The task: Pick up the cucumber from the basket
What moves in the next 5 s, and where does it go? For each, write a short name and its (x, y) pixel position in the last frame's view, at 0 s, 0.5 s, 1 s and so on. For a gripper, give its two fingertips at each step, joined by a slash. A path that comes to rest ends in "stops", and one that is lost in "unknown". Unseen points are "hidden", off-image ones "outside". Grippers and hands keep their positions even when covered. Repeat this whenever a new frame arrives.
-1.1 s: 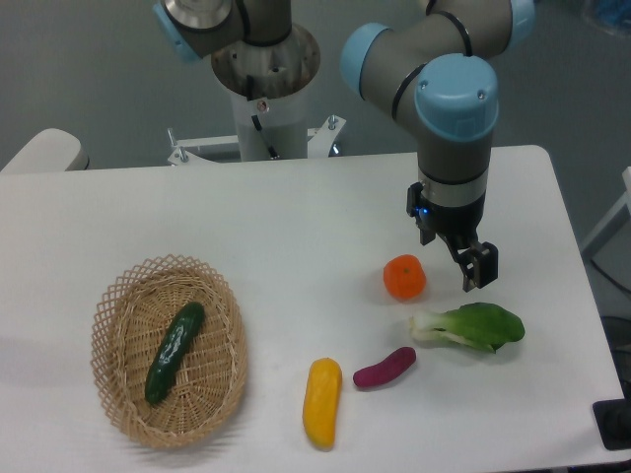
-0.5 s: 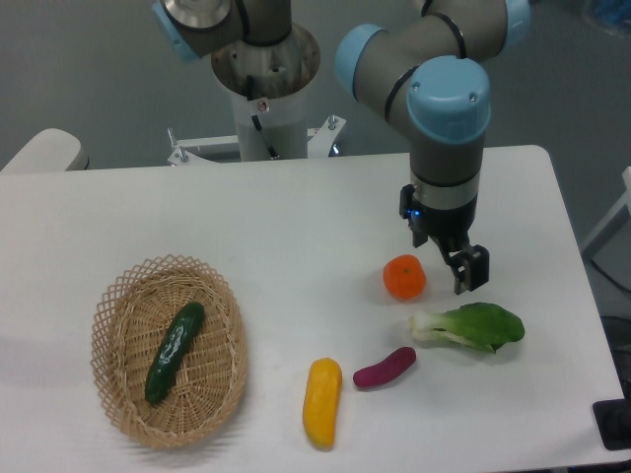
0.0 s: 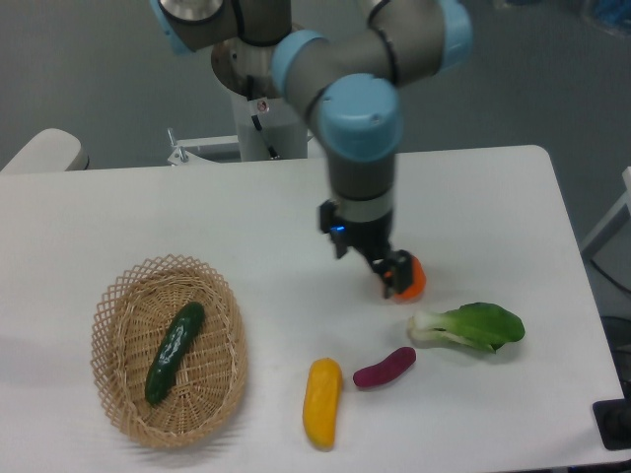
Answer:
dark green cucumber: (174, 352) (174, 352) (174, 352) (174, 352) (174, 352) (174, 352) (173, 353) (176, 362) (250, 359) (336, 328) (390, 298)
gripper: (386, 292)/(342, 256) (291, 299)/(237, 281) (224, 338)/(172, 321) (199, 340)/(151, 321) (194, 353)/(148, 331) (197, 355)/(151, 334) (180, 352)/(169, 347) (176, 359)/(166, 354) (254, 363)/(242, 356) (357, 322)/(345, 314) (407, 293)/(396, 284)

